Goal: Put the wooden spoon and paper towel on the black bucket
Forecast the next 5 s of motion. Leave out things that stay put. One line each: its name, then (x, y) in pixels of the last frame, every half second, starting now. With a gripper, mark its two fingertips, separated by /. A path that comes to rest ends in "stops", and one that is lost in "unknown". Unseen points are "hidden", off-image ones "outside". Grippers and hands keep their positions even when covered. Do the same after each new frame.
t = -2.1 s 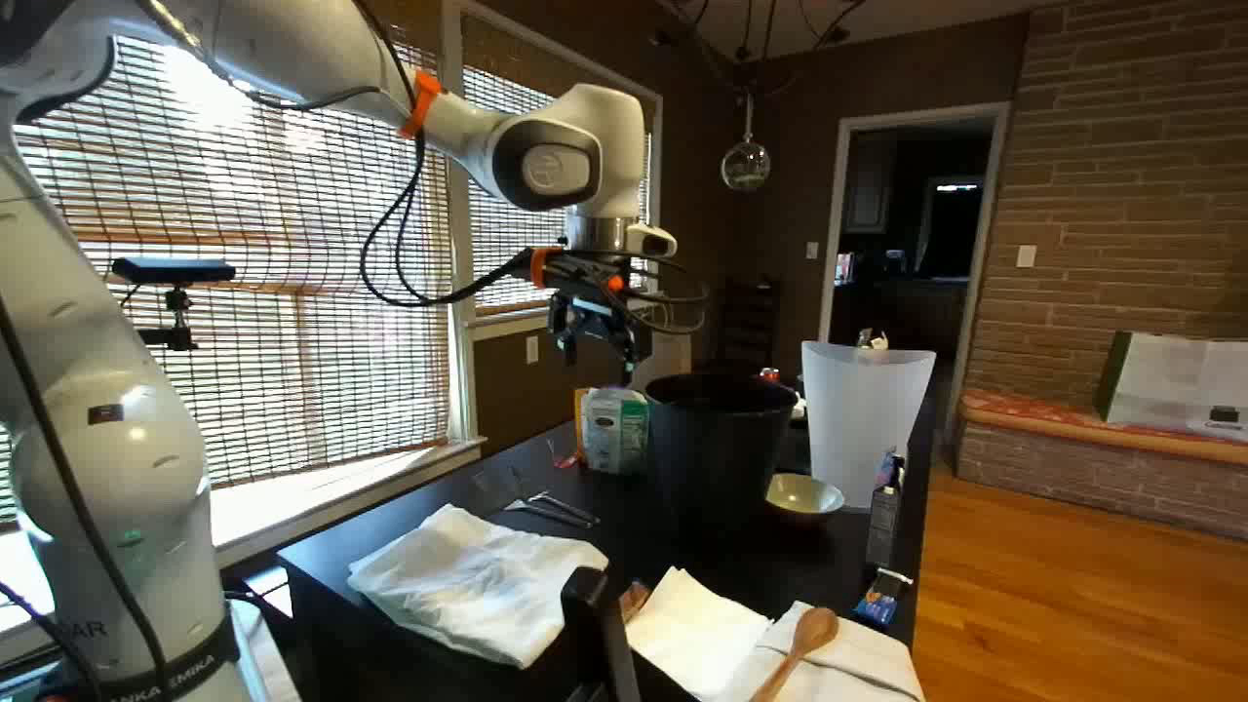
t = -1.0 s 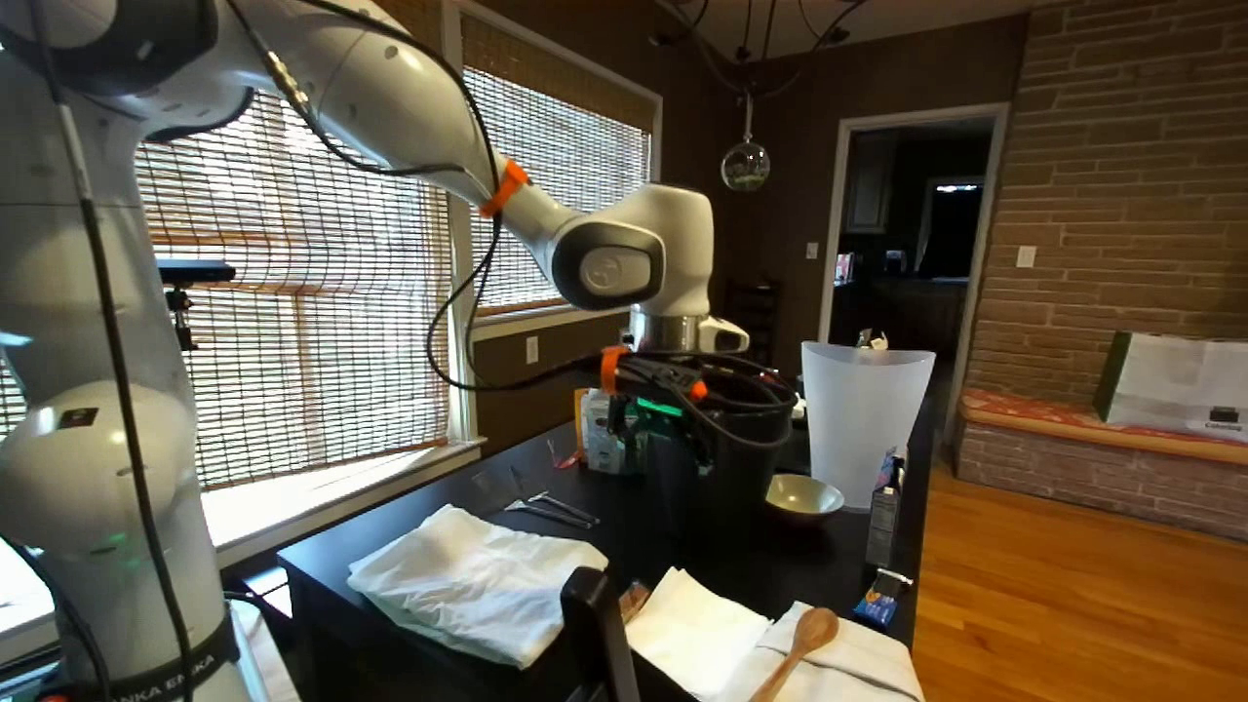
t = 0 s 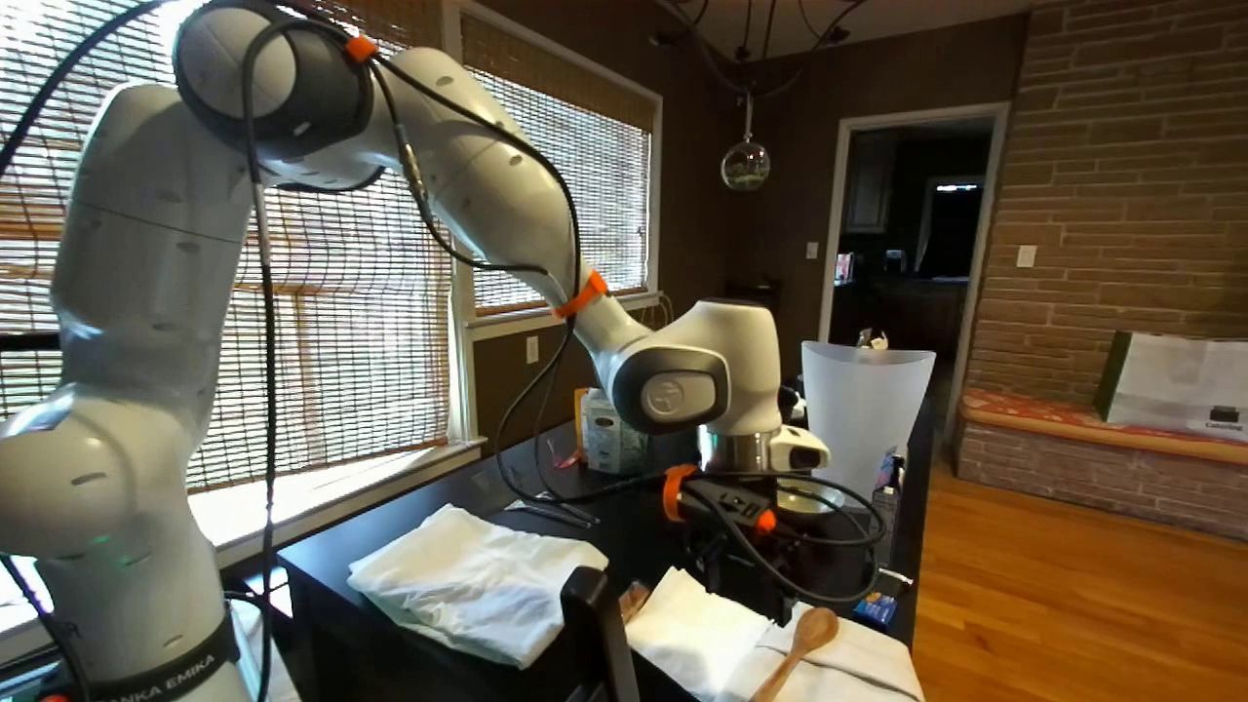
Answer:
wooden spoon: (788, 665) (788, 665) (788, 665) (788, 665) (781, 665) (772, 619) (764, 563) (762, 556) (762, 556) (761, 544) (757, 488)
gripper: (783, 620)/(717, 591) (784, 671)/(724, 636) (802, 695)/(743, 656) (793, 682)/(764, 662) (790, 670)/(779, 662) (794, 626)/(783, 619) (787, 551)/(777, 544) (786, 555)/(775, 548) (786, 555)/(775, 548) (788, 547)/(778, 540) (795, 434)/(788, 428)

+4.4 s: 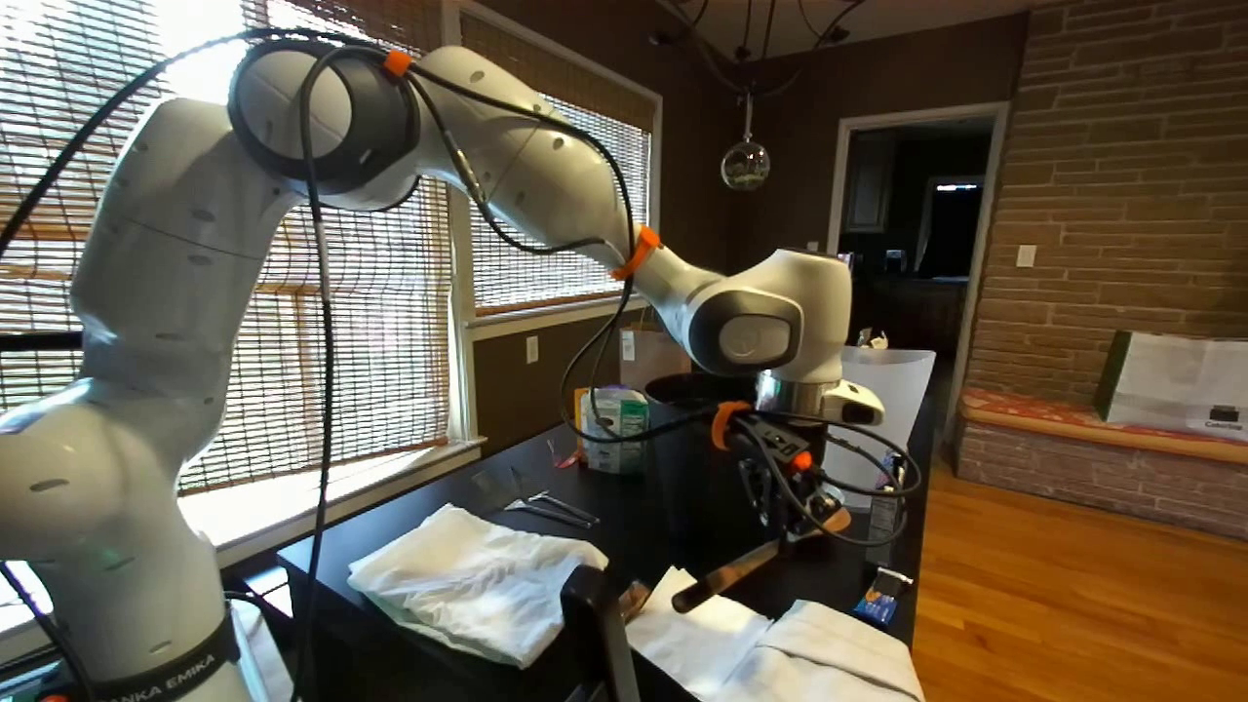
wooden spoon: (762, 556) (758, 499) (753, 443) (747, 389) (727, 379) (719, 378) (718, 380) (724, 384) stops
gripper: (786, 554)/(776, 547) (797, 453)/(790, 447) (783, 397)/(779, 393) (747, 396)/(744, 392) (718, 382)/(717, 379) (708, 381)/(709, 378) (717, 386)/(718, 382) (723, 391)/(725, 387) (727, 390)/(729, 387) (728, 391)/(730, 386) (729, 388)/(736, 372)

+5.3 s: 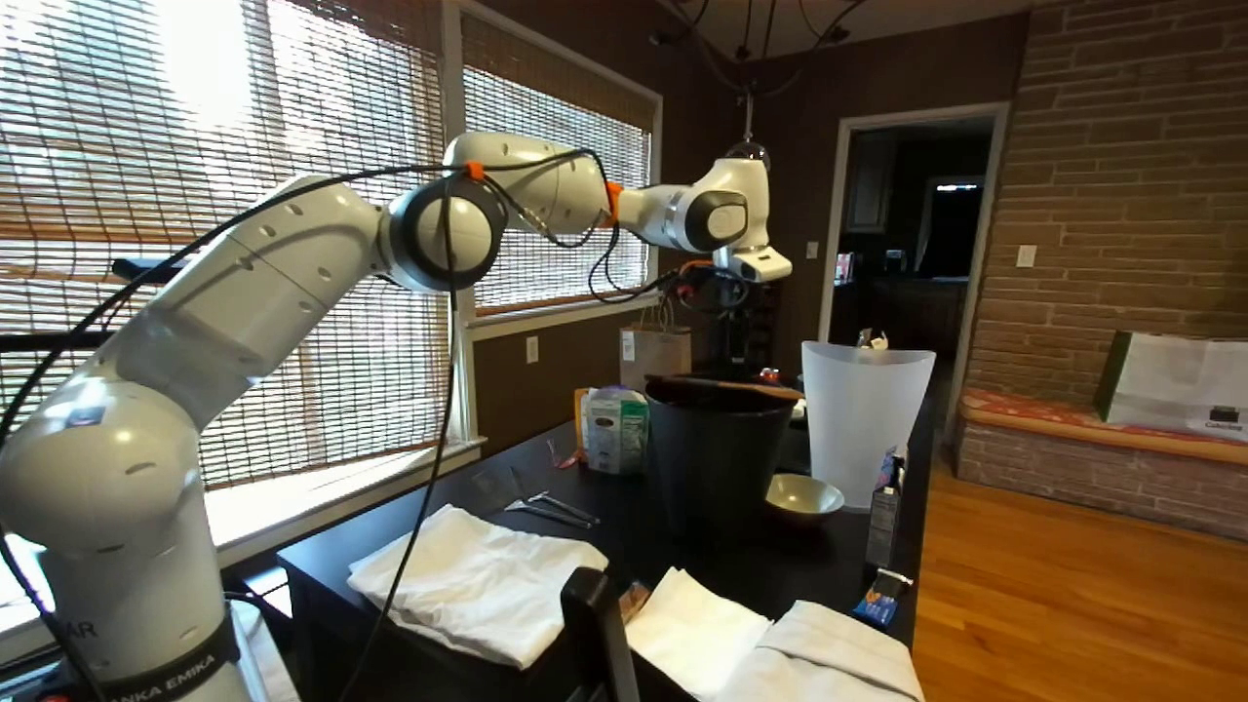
gripper: (741, 373)/(746, 354) (762, 357)/(755, 334) (740, 387)/(721, 362) (729, 433)/(700, 405) (720, 446)/(692, 417) (690, 503)/(657, 472) (665, 550)/(627, 523) (663, 567)/(621, 547) (674, 579)/(634, 560) (682, 579)/(644, 559) (680, 586)/(651, 571)

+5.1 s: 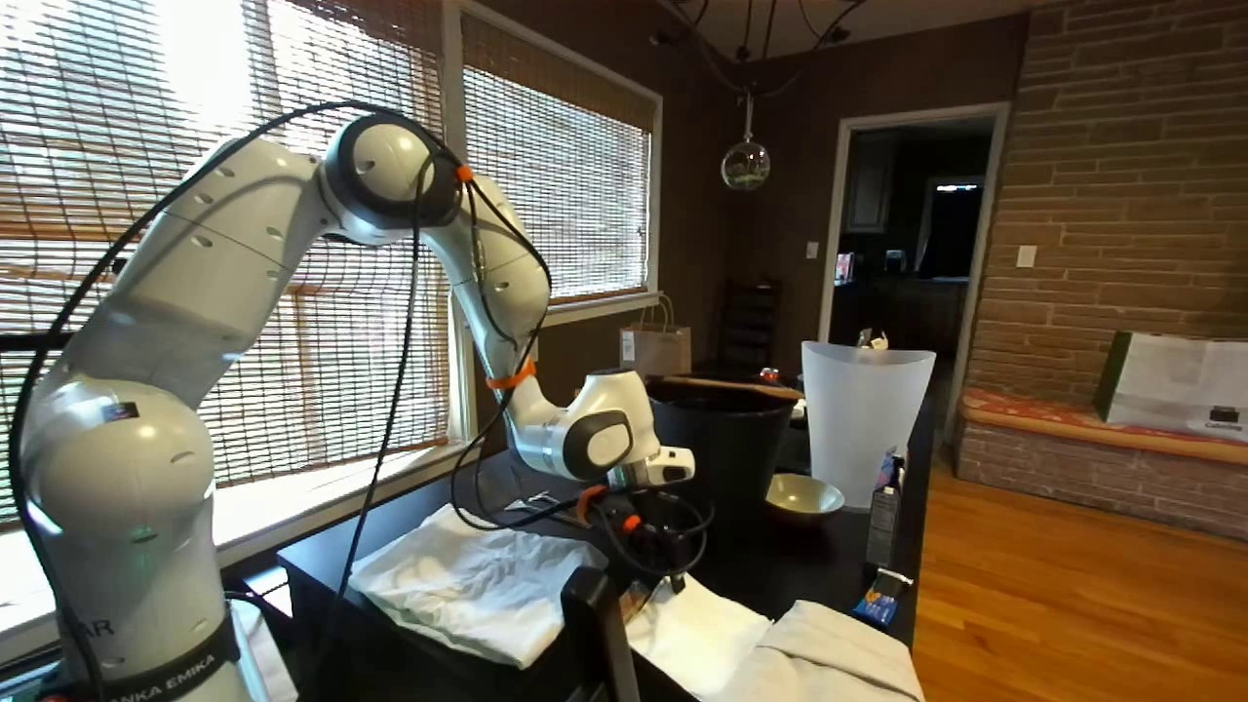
white paper towel: (694, 634) (694, 636) (693, 624) (686, 574) (684, 505) (684, 448) (687, 413) (695, 402) (702, 391) (708, 377) (713, 364)
gripper: (680, 587)/(653, 574) (682, 590)/(675, 587) (691, 576)/(690, 575) (703, 517)/(701, 516) (709, 456)/(707, 455) (706, 389)/(706, 388) (706, 376)/(705, 376) (717, 359)/(716, 359) (727, 342)/(727, 341) (725, 333)/(725, 333) (732, 323)/(732, 322)

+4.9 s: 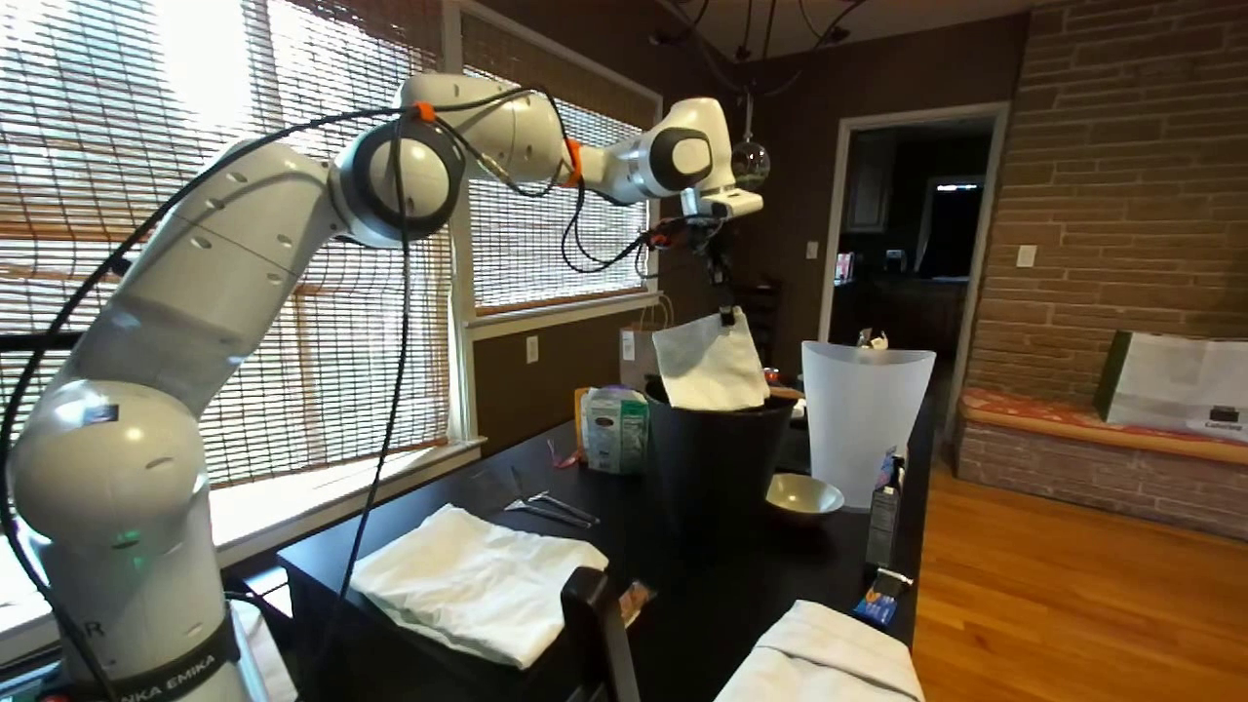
white paper towel: (712, 365) (720, 361) (721, 365) (720, 369) (720, 372) (721, 376) (721, 378) (720, 392) stops
gripper: (731, 324)/(731, 324) (738, 322)/(738, 321) (738, 327)/(738, 327) (736, 331)/(736, 331) (741, 339)/(741, 339) (742, 347)/(742, 346) (742, 353)/(743, 351) (737, 358)/(749, 345) (731, 356)/(751, 335) (728, 333)/(741, 316) (728, 310)/(732, 298)

